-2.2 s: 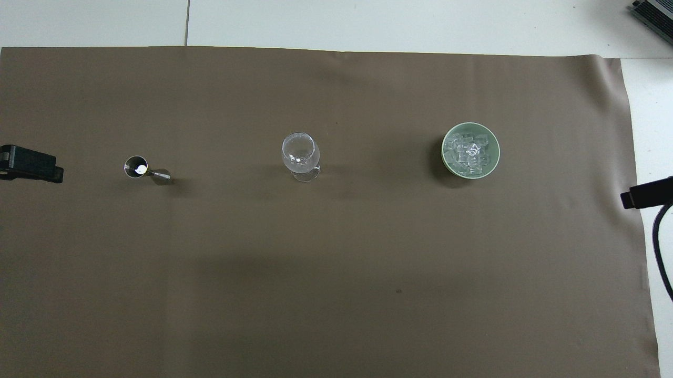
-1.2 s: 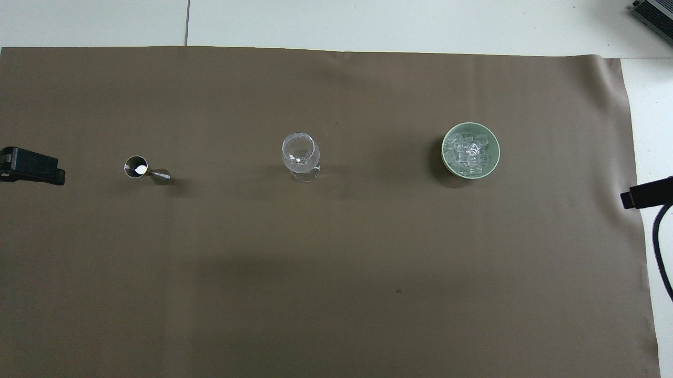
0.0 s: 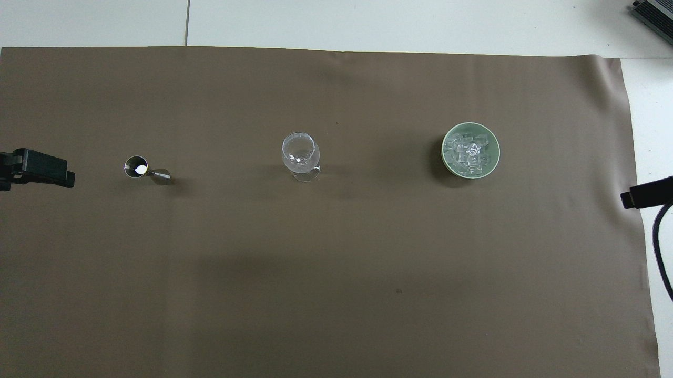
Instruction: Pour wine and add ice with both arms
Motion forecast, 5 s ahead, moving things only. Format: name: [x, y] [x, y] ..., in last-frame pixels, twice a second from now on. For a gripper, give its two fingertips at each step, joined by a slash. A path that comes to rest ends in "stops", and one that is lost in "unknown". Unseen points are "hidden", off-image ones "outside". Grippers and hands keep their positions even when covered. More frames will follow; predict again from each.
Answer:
robot's left gripper: [68, 180]/[9, 183] [66, 189]/[15, 206] [74, 201]/[34, 231] [87, 193]/[56, 230] [102, 192]/[80, 234] [106, 182]/[94, 225] [82, 166]/[83, 209] [95, 165]/[99, 204] [112, 159]/[118, 196] [126, 153]/[135, 189] [139, 152]/[149, 187]

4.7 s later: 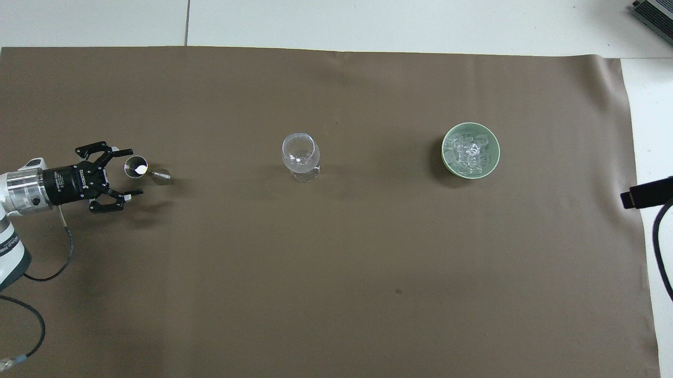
steel jigger: [147, 171] [147, 171] [147, 171] [147, 171] [147, 170] [148, 170] [152, 166] [166, 148] [196, 144] [221, 143] [247, 140]
robot's left gripper: [131, 152]/[141, 188] [143, 152]/[153, 188] [149, 157]/[156, 181] [151, 160]/[156, 177] [152, 164]/[155, 173] [152, 164]/[155, 173] [156, 163]/[158, 171] [174, 143]/[176, 152] [202, 139]/[204, 150] [224, 140]/[225, 151] [251, 138]/[252, 149]

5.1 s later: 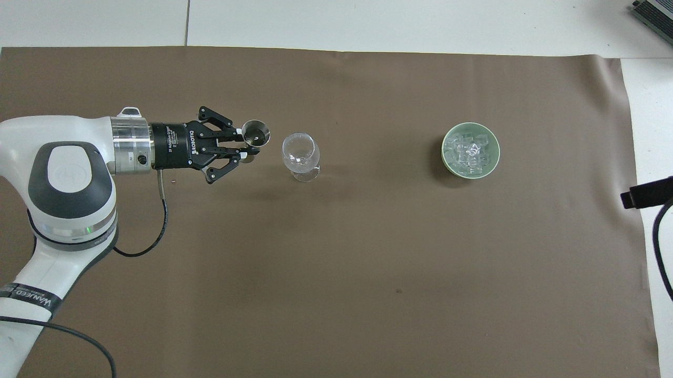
steel jigger: [252, 140] [264, 136] [268, 138] [270, 140] [271, 138] [272, 134] stops
robot's left gripper: [254, 137]/[256, 147] [262, 132]/[264, 143] [268, 135]/[270, 146] [271, 138]/[272, 148] [268, 135]/[270, 145] [268, 128]/[269, 138] [268, 125]/[269, 136] [268, 122]/[268, 133] stops

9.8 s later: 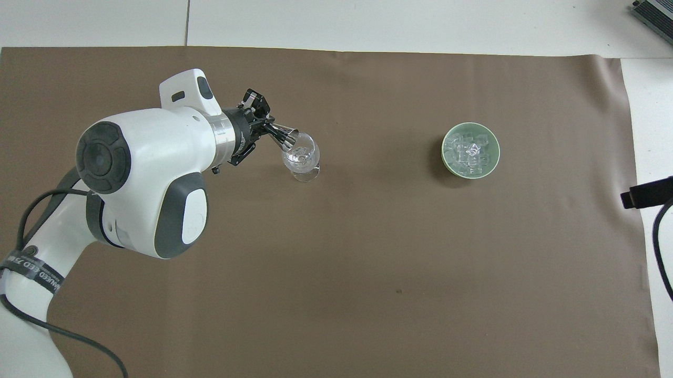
steel jigger: [280, 133] [282, 133] [280, 133] [279, 132] [279, 132] [281, 133] [282, 133] [281, 133] [278, 134] [268, 135] [250, 134]
robot's left gripper: [269, 116]/[265, 126] [271, 116]/[267, 126] [270, 115]/[266, 125] [268, 114]/[264, 123] [269, 115]/[264, 124] [272, 116]/[267, 125] [271, 115]/[267, 124] [269, 114]/[264, 123] [268, 115]/[263, 125] [259, 119]/[254, 129] [242, 121]/[239, 132]

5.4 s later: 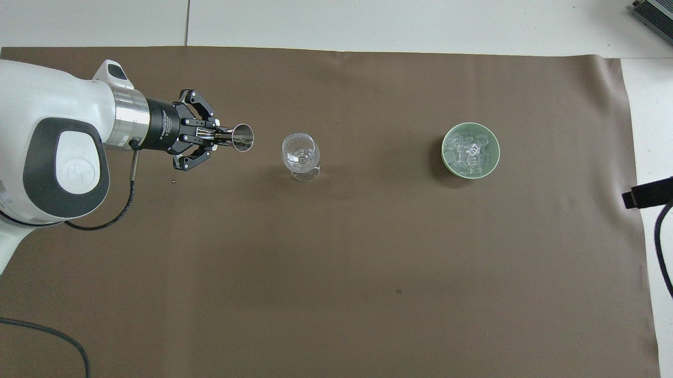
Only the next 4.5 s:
steel jigger: [231, 136] [212, 144] [190, 148] [167, 150] [154, 157] [144, 160] [138, 159] [138, 162] [142, 166] [142, 169]
robot's left gripper: [226, 129]/[225, 140] [211, 139]/[210, 149] [192, 144]/[191, 155] [171, 148]/[171, 158] [164, 157]/[163, 166] [153, 160]/[153, 169] [147, 156]/[148, 165] [146, 158]/[147, 167] [150, 163]/[151, 171] [150, 166]/[151, 174]
robot's right gripper: outside/[629, 200] outside/[629, 200] outside/[629, 196] [630, 166]/[575, 173] [546, 150]/[502, 153] [526, 149]/[485, 151] [497, 156]/[460, 150] [494, 156]/[458, 145] [497, 155]/[462, 139] [489, 156]/[459, 141]

